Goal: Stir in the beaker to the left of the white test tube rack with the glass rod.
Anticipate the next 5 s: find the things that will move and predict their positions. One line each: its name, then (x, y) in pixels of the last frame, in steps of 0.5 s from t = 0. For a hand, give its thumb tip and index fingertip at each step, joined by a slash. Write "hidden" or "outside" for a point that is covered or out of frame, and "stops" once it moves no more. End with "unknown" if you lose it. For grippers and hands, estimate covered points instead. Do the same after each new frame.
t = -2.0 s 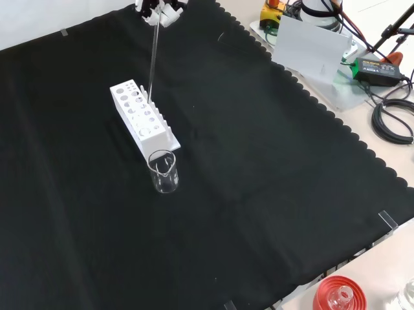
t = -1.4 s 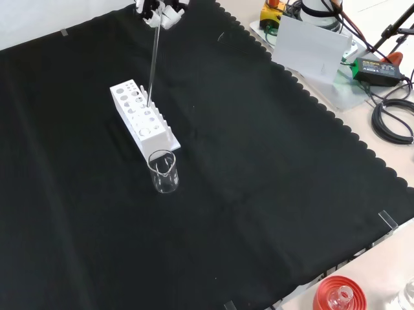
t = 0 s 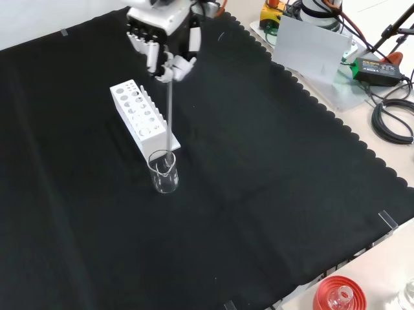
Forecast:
glass stirring rod: (169, 113) (157, 112) (153, 108) (155, 110) (157, 117) (158, 124) (160, 130) (161, 134) (162, 137) (156, 144) (149, 143)
five-fingered robot hand: (175, 73)/(166, 76) (162, 72)/(154, 75) (160, 70)/(152, 72) (161, 72)/(153, 74) (162, 80)/(154, 83) (163, 89)/(155, 92) (164, 98)/(156, 101) (165, 101)/(157, 105) (166, 105)/(159, 109) (158, 113)/(150, 117) (149, 113)/(141, 117)

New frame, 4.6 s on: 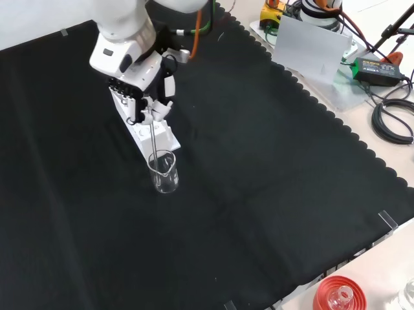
glass stirring rod: (154, 146) (148, 143) (155, 134) (165, 132) (160, 137) (152, 142) (150, 139) (155, 131) (163, 131) (162, 138) (155, 147)
five-fingered robot hand: (155, 115)/(148, 119) (147, 113)/(139, 117) (158, 102)/(149, 106) (168, 100)/(160, 104) (163, 106)/(155, 110) (152, 112)/(145, 115) (151, 107)/(143, 111) (157, 99)/(149, 102) (166, 99)/(159, 102) (165, 106)/(157, 110) (156, 117)/(148, 121)

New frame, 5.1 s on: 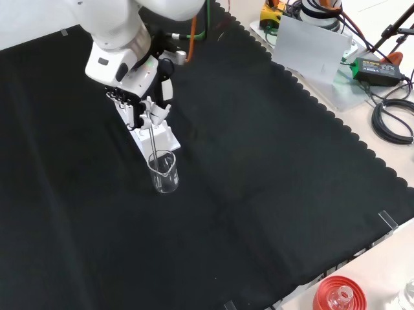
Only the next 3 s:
glass stirring rod: (153, 149) (148, 142) (146, 140) (156, 135) (165, 130) (169, 133) (165, 142)
five-fingered robot hand: (155, 119)/(146, 123) (147, 112)/(138, 116) (145, 110)/(136, 114) (157, 104)/(149, 107) (169, 97)/(161, 100) (174, 101)/(166, 105) (168, 110)/(161, 114)

